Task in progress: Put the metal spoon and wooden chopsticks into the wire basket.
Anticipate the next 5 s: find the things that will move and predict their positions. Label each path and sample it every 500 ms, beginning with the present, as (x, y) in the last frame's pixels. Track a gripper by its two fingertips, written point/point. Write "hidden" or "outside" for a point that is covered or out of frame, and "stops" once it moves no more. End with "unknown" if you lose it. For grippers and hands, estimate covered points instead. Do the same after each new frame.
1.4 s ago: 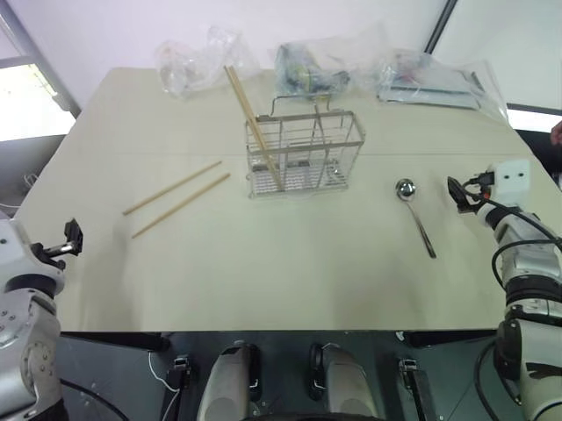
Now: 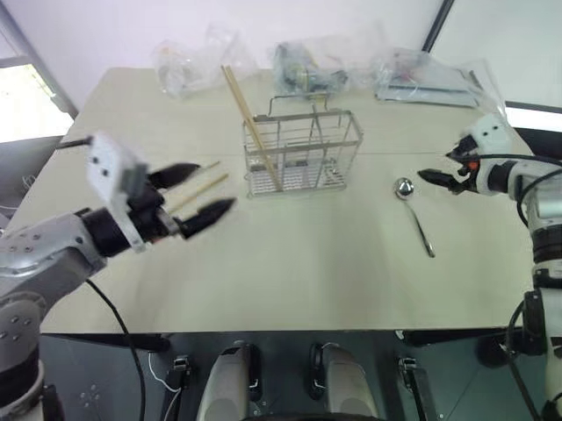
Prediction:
metal spoon: (416, 218) (416, 218) (415, 218) (424, 166) (423, 94) (378, 114) (334, 135) (326, 139) (327, 139) stops
wooden chopstick: (181, 206) (181, 206) (181, 206) (181, 206) (181, 206) (181, 206) (181, 206) (181, 206) (182, 207) (183, 207) (169, 120)
left gripper: (201, 166)/(236, 199) (232, 182)/(260, 222) (242, 183)/(267, 226) (239, 170)/(266, 214) (232, 150)/(261, 192) (228, 142)/(259, 182) (225, 133)/(258, 172) (208, 142)/(235, 171) (209, 164)/(227, 182) (211, 185)/(218, 193) (165, 81)/(172, 83)
right gripper: (445, 155)/(417, 173) (422, 201)/(396, 212) (405, 207)/(396, 212) (420, 153)/(415, 156) (429, 73)/(423, 75) (398, 69)/(392, 71) (368, 65)/(360, 66) (376, 79)/(368, 84) (376, 117)/(371, 132) (377, 156)/(373, 181) (374, 164)/(369, 189)

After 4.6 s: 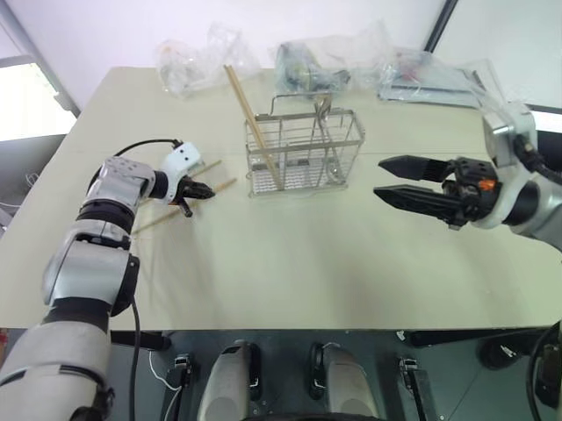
wooden chopstick: (184, 207) (166, 99) (192, 57) (253, 90) (272, 100) (276, 101) (280, 102) stops
wooden chopstick: (172, 188) (175, 186) (176, 185) (176, 185) (177, 185) (178, 184) (180, 183) (179, 127) (176, 33) (259, 44) (280, 76)
left gripper: (211, 189)/(216, 195) (153, 54)/(161, 56) outside (255, 33)/(273, 31) (234, 66)/(263, 68) (208, 113)/(232, 124) (182, 161)/(201, 180) (173, 110)/(182, 118) (155, 0)/(162, 0) (248, 4)/(255, 4) (274, 49)/(289, 50)
right gripper: (378, 164)/(373, 190) (373, 164)/(368, 189) (372, 162)/(366, 186) (379, 156)/(371, 178) stops

